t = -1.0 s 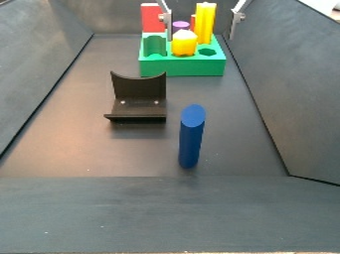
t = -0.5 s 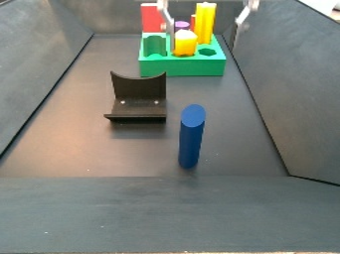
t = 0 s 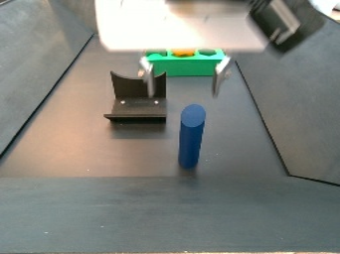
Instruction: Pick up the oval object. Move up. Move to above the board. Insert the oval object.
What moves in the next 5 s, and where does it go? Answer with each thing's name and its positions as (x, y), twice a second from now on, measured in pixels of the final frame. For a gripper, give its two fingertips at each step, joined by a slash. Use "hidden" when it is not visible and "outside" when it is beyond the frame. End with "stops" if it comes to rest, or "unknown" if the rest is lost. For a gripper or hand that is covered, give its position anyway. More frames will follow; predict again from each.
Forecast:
blue oval peg: (191, 136) (191, 136) (191, 133) (190, 130) (186, 128) (199, 106) (213, 84) (233, 51) (251, 15) (226, 3) (209, 1)
gripper: (157, 91)/(211, 91) (168, 127)/(219, 131) (183, 129)/(206, 131) (180, 123)/(203, 125) (176, 121)/(198, 123) (177, 96)/(202, 98) (196, 74)/(227, 77) (221, 30)/(260, 33) outside outside outside

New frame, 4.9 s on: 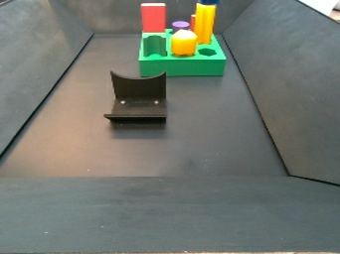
blue oval peg: (209, 1) hidden hidden hidden hidden hidden hidden (180, 5) (181, 9) (177, 12) (180, 14)
gripper: outside outside outside outside outside outside outside outside (177, 1)/(182, 4) (171, 5)/(175, 9) (178, 7)/(181, 11)

